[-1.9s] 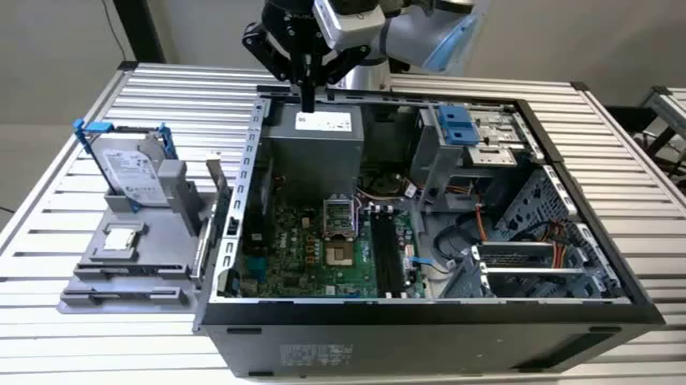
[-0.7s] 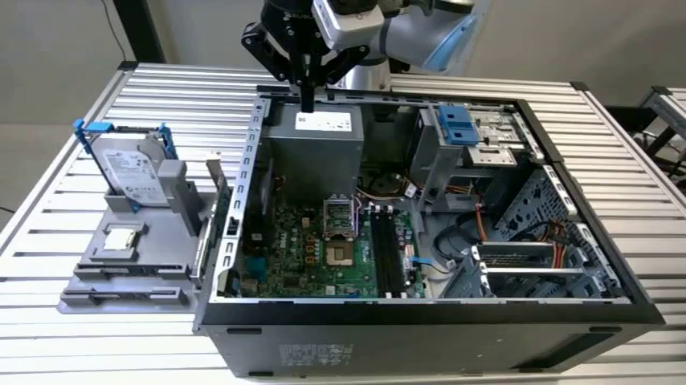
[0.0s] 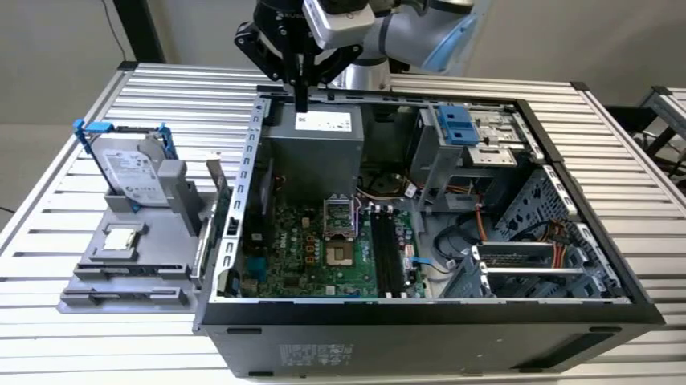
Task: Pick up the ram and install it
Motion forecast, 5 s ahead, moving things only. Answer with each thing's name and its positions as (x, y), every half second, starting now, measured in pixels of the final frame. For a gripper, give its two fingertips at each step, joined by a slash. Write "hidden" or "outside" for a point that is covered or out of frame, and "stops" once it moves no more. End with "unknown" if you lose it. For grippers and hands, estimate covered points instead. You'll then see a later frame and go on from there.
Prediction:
gripper: (302, 108)/(302, 108) (293, 108)/(293, 108) (284, 107)/(284, 107) (275, 107)/(275, 107) (266, 106)/(266, 106) (256, 106)/(256, 106) (247, 105)/(247, 105) (237, 104)/(237, 104) (227, 104)/(227, 104) (217, 103)/(217, 103) (206, 103)/(206, 103)

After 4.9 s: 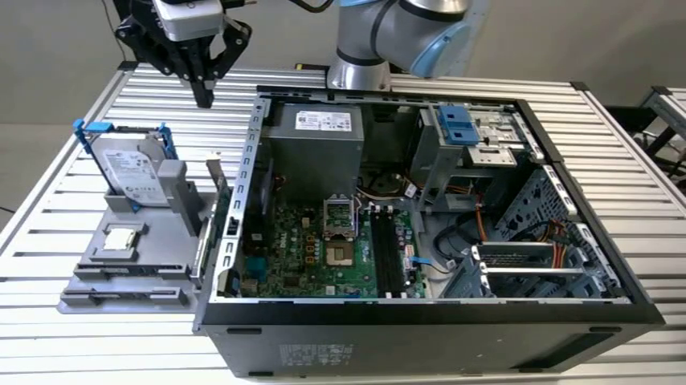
gripper: (208, 103)/(208, 103) (197, 102)/(197, 102) (186, 102)/(186, 102) (176, 102)/(176, 102) (165, 101)/(165, 101) (154, 101)/(154, 101) (143, 100)/(143, 100) (131, 99)/(131, 99) (119, 99)/(119, 99) (108, 98)/(108, 98) (97, 97)/(97, 97)

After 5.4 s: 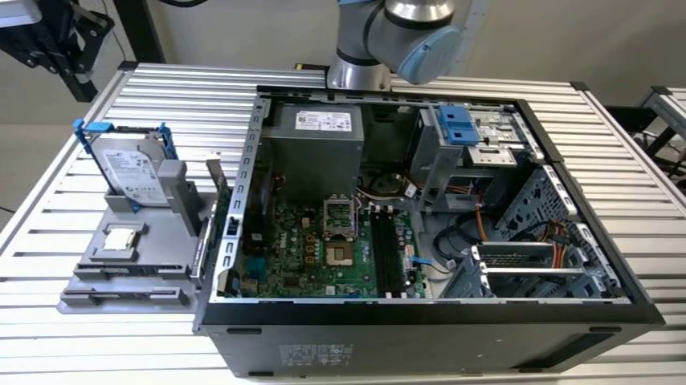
gripper: (90, 97)/(90, 97) (83, 96)/(83, 96) (78, 96)/(78, 96) (77, 96)/(77, 96) (77, 96)/(77, 96) (73, 101)/(73, 101) (69, 106)/(69, 106) (66, 113)/(66, 113) (66, 119)/(66, 119) (64, 124)/(64, 124) (63, 129)/(63, 129)

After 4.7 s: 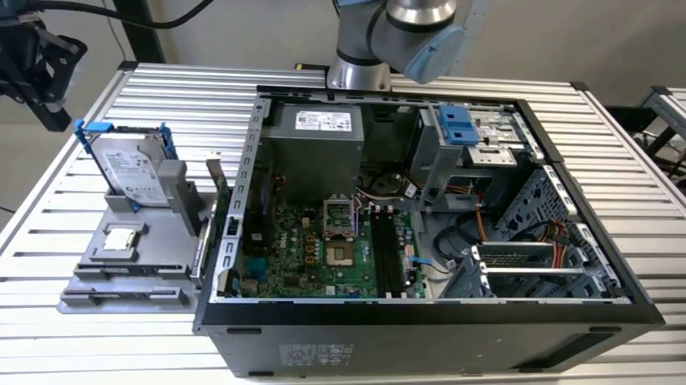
gripper: (63, 126)/(63, 126) (62, 131)/(62, 131) (60, 136)/(60, 136) (55, 143)/(55, 143) (49, 152)/(49, 152) (44, 160)/(44, 160) (39, 167)/(39, 167) (38, 172)/(38, 172) stops

